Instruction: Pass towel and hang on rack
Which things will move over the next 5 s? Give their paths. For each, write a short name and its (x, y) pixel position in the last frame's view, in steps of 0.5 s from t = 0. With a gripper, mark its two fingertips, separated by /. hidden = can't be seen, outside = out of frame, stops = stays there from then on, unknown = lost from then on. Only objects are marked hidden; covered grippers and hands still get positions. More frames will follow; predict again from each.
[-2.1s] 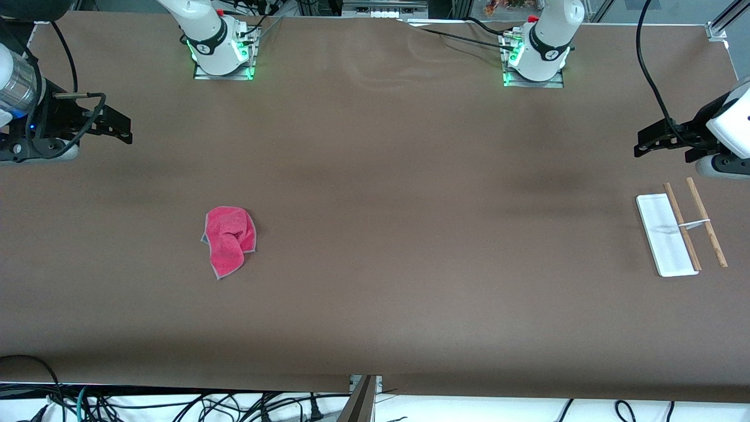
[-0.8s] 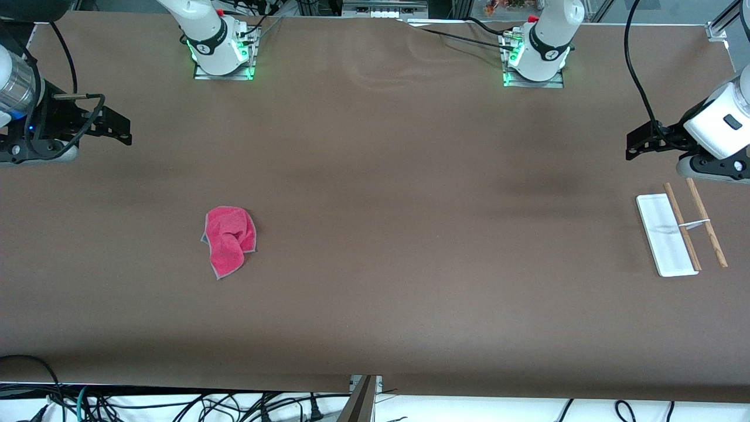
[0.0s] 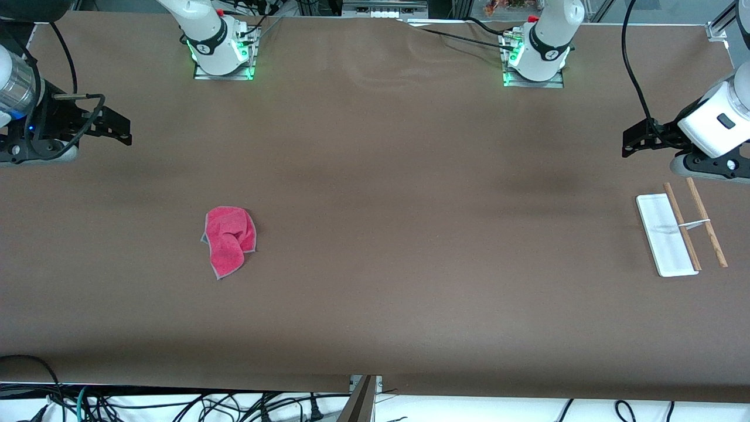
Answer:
robot's right gripper: (79, 144)/(127, 141) (99, 175)/(143, 171) (143, 233)/(182, 227) (176, 282)/(210, 265) (190, 297)/(219, 274) (199, 298)/(226, 274) (205, 297)/(230, 272) (204, 296)/(227, 271) (204, 290)/(226, 265) (204, 288)/(226, 263) (208, 285)/(224, 266)

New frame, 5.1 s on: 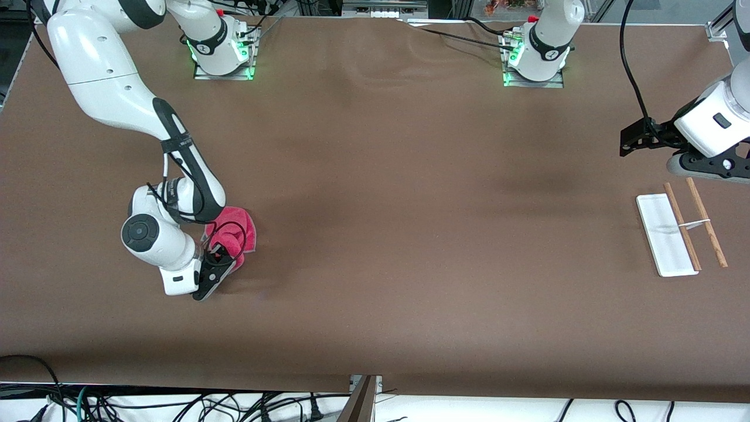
pink towel: (230, 240) (230, 240) (230, 240) (241, 245) (253, 250) (270, 250) (322, 221) (373, 192) (416, 167) stops
robot's left gripper: (623, 151)/(671, 158) (623, 151)/(671, 158) (623, 151)/(671, 158) (623, 151)/(671, 158) (623, 151)/(671, 158) (623, 151)/(671, 158) (624, 151)/(672, 158) (626, 152)/(675, 159) (607, 148)/(654, 157) (575, 170)/(616, 179) (540, 188)/(576, 199)
robot's right gripper: (209, 284)/(223, 267) (210, 282)/(223, 267) (215, 276)/(222, 268) (219, 270)/(219, 269) (214, 264)/(214, 264) (267, 238)/(268, 238) (345, 194)/(346, 194) (386, 162)/(387, 161) (406, 142)/(406, 141) (416, 132)/(417, 131) (423, 128)/(424, 127)

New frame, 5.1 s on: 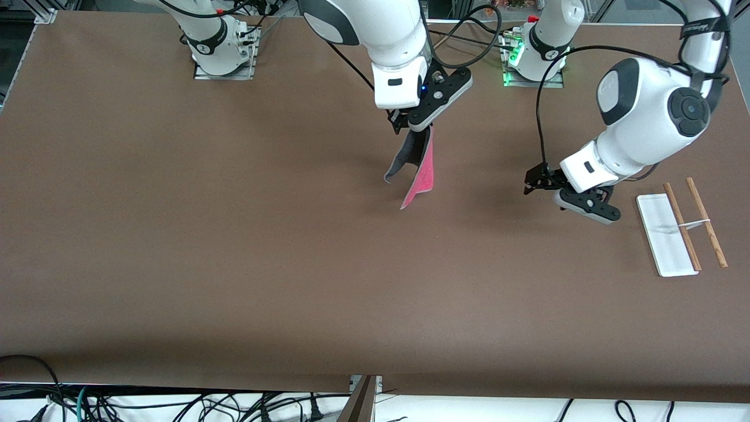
robot's left gripper: (527, 191)/(560, 204) (497, 185)/(521, 209) (482, 177)/(494, 208) (454, 168)/(462, 199) (445, 162)/(452, 193) (438, 158)/(444, 189) (435, 160)/(439, 186) (434, 174)/(434, 177) (433, 177)/(433, 177) (434, 167)/(436, 185) (438, 160)/(438, 191)

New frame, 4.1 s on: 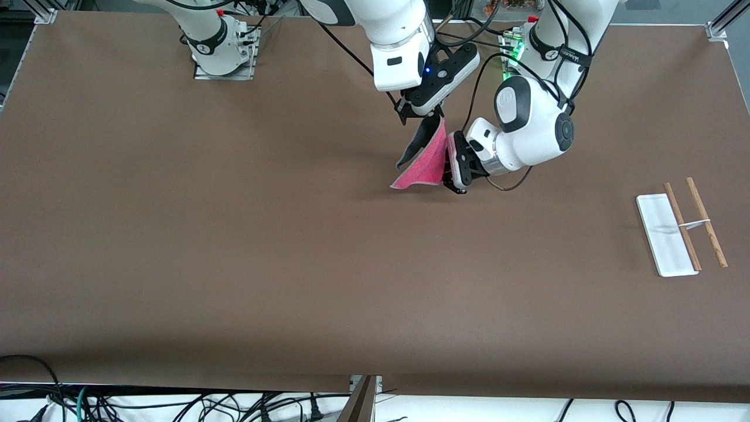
robot's left gripper: (433, 176)/(433, 178) (435, 164)/(437, 187) (438, 159)/(437, 190) (432, 162)/(431, 183) (430, 173)/(430, 173) (440, 169)/(438, 187) (446, 167)/(437, 196) (446, 165)/(436, 194) (447, 154)/(433, 181) (443, 159)/(438, 168) (449, 166)/(449, 167)

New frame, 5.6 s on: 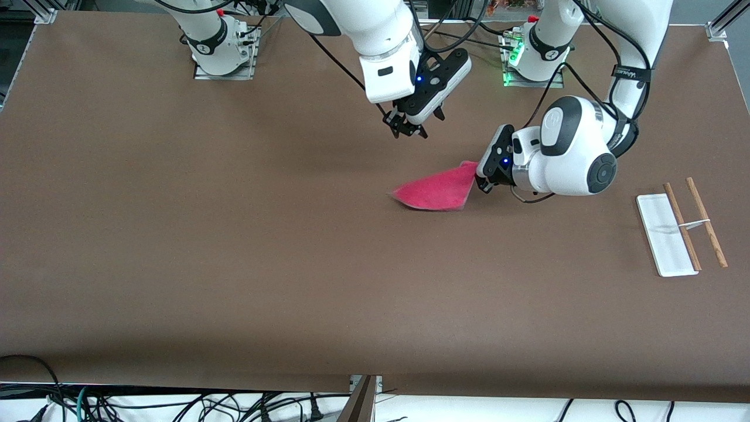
pink towel: (438, 190) (490, 186) (574, 181) (598, 192) (634, 199) (645, 202) (665, 216) (674, 216) (682, 213) (689, 211) (688, 212)
robot's left gripper: (472, 167)/(472, 168) (518, 163)/(518, 163) (590, 158)/(590, 159) (624, 163)/(625, 164) (661, 171)/(662, 172) (674, 180)/(674, 181) (698, 193)/(698, 194) (725, 186)/(725, 187) (726, 189)/(726, 189) (743, 187)/(743, 188) (737, 192)/(738, 193)
robot's right gripper: (425, 135)/(439, 120) (385, 159)/(421, 127) (299, 193)/(342, 167) (158, 210)/(204, 200) (58, 160)/(110, 158) (45, 150)/(98, 148) (40, 143)/(91, 140) (45, 137)/(94, 134) (50, 141)/(98, 138) stops

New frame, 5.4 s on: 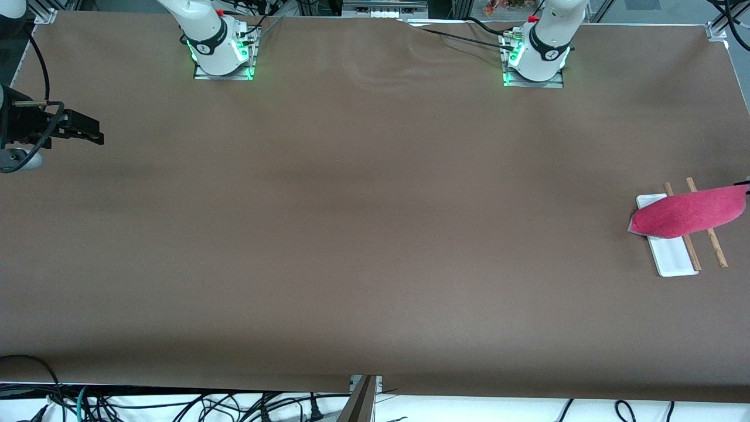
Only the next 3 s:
robot's left gripper: (737, 187)/(739, 195) (743, 177)/outside outside outside outside (702, 156)/(740, 188) (652, 143)/(694, 159)

